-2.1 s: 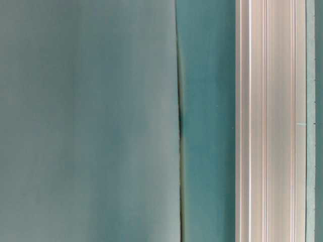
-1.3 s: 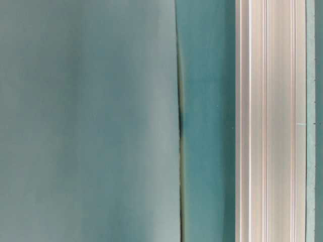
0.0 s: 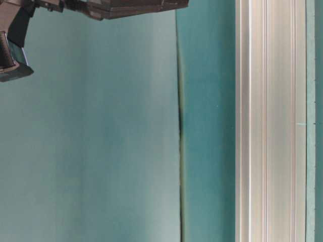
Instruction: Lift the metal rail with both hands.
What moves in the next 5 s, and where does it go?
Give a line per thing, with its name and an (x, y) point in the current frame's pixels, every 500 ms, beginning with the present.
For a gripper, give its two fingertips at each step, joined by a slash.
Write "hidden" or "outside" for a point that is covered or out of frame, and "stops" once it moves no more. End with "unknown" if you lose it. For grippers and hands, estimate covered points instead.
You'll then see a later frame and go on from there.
silver metal rail: (271, 123) (271, 123) (271, 123) (271, 123) (271, 123) (271, 123) (271, 123) (270, 123) (264, 123) (240, 123) (184, 121)
left gripper: outside (169, 238)/(180, 241) (194, 236)/(210, 241) (225, 237)/(246, 241) (250, 228)/(273, 240) (269, 226)/(300, 239) (275, 230)/(304, 241) (281, 232)/(304, 240) (277, 233)/(297, 239) (250, 235)/(267, 241) (198, 235)/(211, 241)
right gripper: (188, 2)/(199, 0) (186, 16)/(197, 1) (201, 16)/(216, 0) (226, 14)/(246, 1) (251, 4)/(275, 0) (267, 6)/(295, 0) (273, 9)/(300, 0) (279, 7)/(300, 0) (276, 6)/(294, 0) (252, 5)/(268, 0) (198, 0)/(212, 0)

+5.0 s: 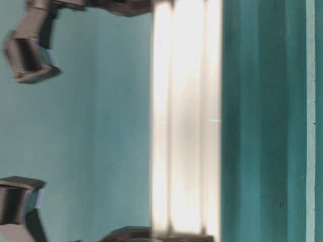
silver metal rail: (186, 121) (115, 121) (53, 120) (3, 118) hidden hidden hidden hidden (99, 124) (160, 126) (199, 125)
left gripper: (200, 235)/(213, 241) (134, 240)/(145, 241) (90, 241)/(99, 241) outside outside outside outside outside (124, 235)/(133, 241) (176, 233)/(188, 241) (215, 229)/(229, 237)
right gripper: (200, 0)/(214, 0) (133, 0)/(144, 0) (89, 0)/(98, 0) outside outside outside outside outside (108, 2)/(115, 0) (171, 8)/(182, 2) (207, 8)/(220, 1)

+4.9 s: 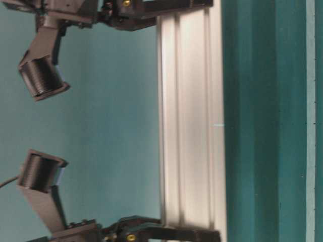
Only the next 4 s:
silver metal rail: (192, 125) (230, 123) (253, 127) (259, 126) (264, 124) (269, 123) stops
left gripper: (207, 230)/(221, 238) (248, 226)/(265, 234) (270, 231)/(288, 240) (273, 230)/(291, 239) (276, 230)/(295, 238) (279, 229)/(298, 237) (279, 228)/(300, 236) (270, 218)/(301, 229) (245, 216)/(267, 229)
right gripper: (200, 9)/(213, 1) (233, 6)/(248, 0) (257, 10)/(274, 2) (265, 9)/(282, 1) (272, 8)/(290, 1) (278, 7)/(297, 0) (279, 7)/(298, 0) (273, 15)/(309, 0) (247, 27)/(274, 10)

